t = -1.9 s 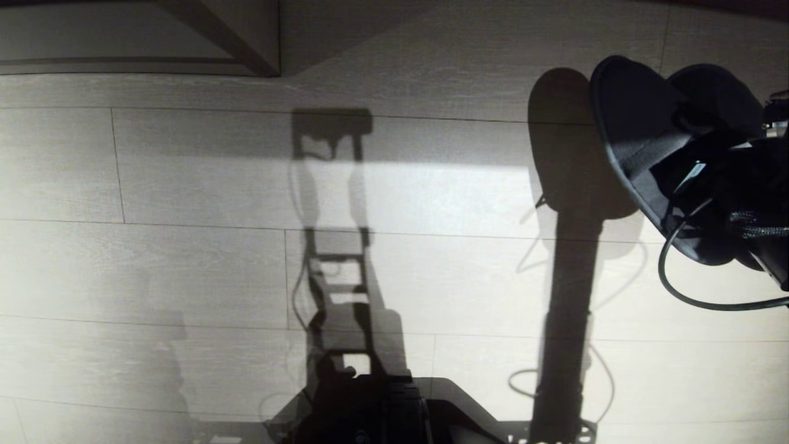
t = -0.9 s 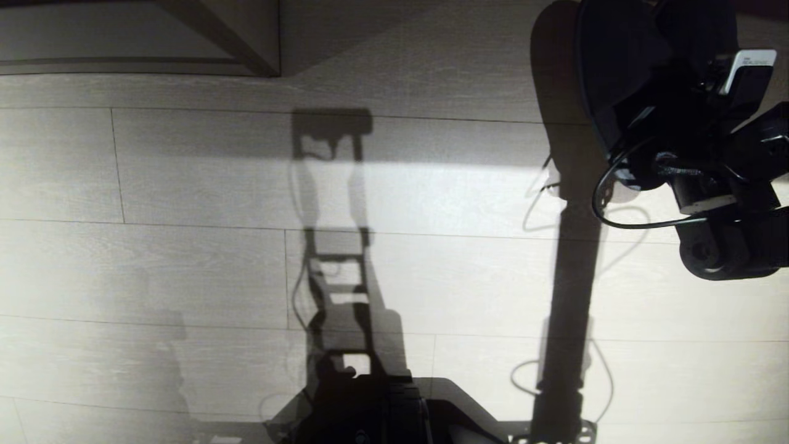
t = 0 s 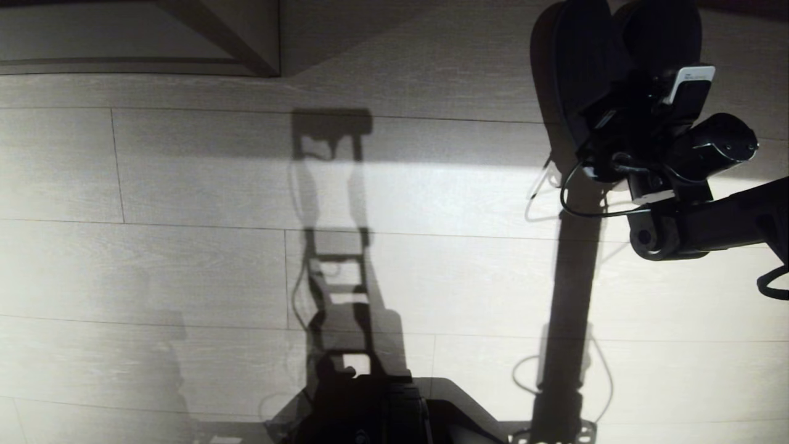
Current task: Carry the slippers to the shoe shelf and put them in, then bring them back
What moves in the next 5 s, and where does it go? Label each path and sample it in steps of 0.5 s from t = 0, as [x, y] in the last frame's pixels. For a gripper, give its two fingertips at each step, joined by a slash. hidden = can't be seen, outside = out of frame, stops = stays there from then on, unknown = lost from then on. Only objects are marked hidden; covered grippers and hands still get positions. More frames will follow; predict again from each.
dark grey slipper: [593, 89] [581, 96] [579, 95] [573, 97] [564, 101] [558, 104] [559, 105] [560, 106] stops
dark grey slipper: [657, 84] [644, 93] stops
robot's right gripper: [624, 73]/[626, 73] [611, 84]/[614, 83] [610, 83]/[612, 83] [602, 86]/[618, 84] [587, 88]/[634, 84] [582, 94]/[641, 86] [586, 91]/[653, 81] [588, 96]/[657, 85] [591, 99]/[662, 85] [590, 104]/[662, 88] [598, 98]/[673, 80]

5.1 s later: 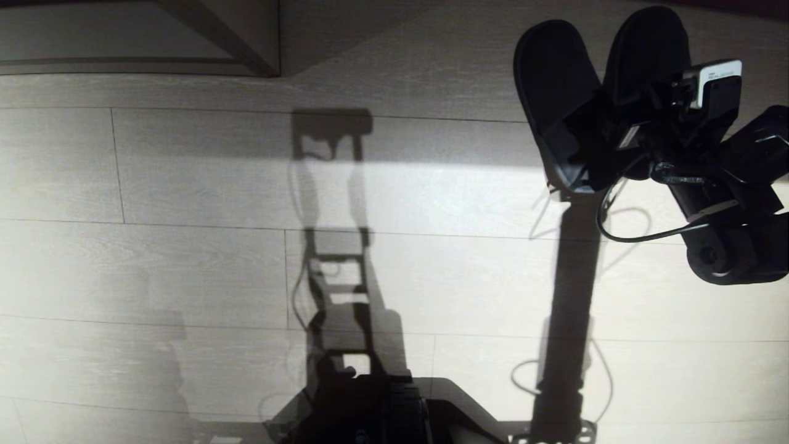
robot's right gripper: [600, 96]/[676, 79] [595, 115]/[669, 94] [586, 167]/[654, 148] [601, 176]/[673, 158] [648, 175]/[732, 164] [712, 223]/outside [769, 305]/[783, 304] outside outside outside outside

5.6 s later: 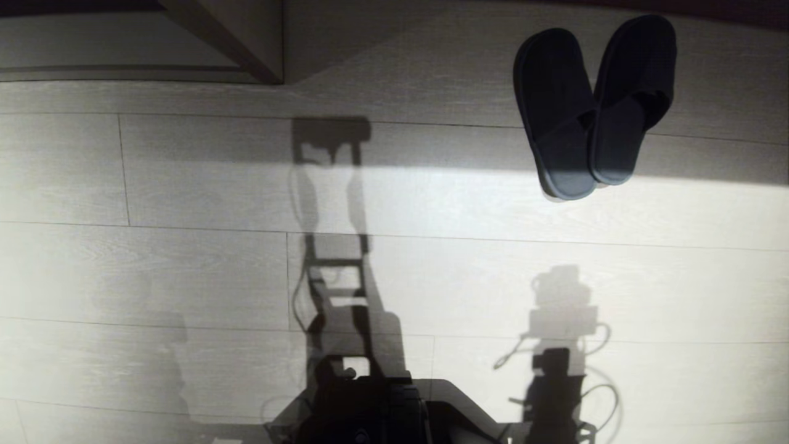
dark grey slipper: [557, 115] [535, 142] [519, 169] [506, 193] [497, 214] [488, 235] [482, 255] [476, 274] [472, 294] [470, 312] [469, 332]
dark grey slipper: [631, 100] [599, 130] [573, 157] [553, 182] [539, 205] [527, 227] [517, 247] [510, 267] [505, 287] [500, 306] [497, 326]

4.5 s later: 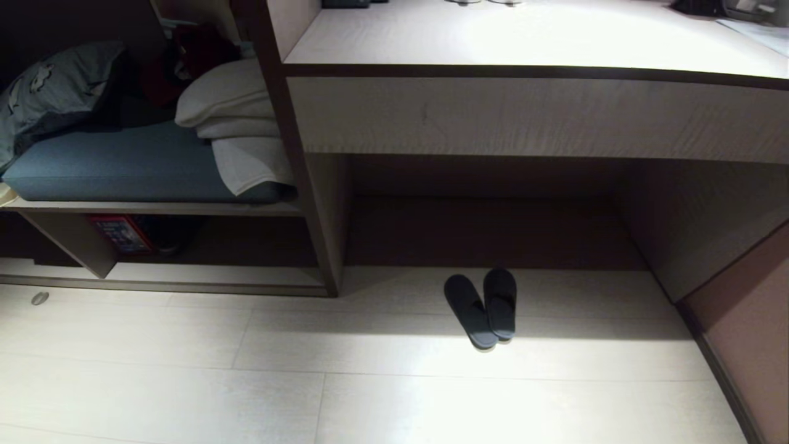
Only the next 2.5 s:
dark grey slipper: [470, 311] [469, 330] [466, 350] [466, 368] [466, 377] [466, 377]
dark grey slipper: [501, 305] [497, 324] [495, 344] [494, 362] [493, 371] [493, 371]

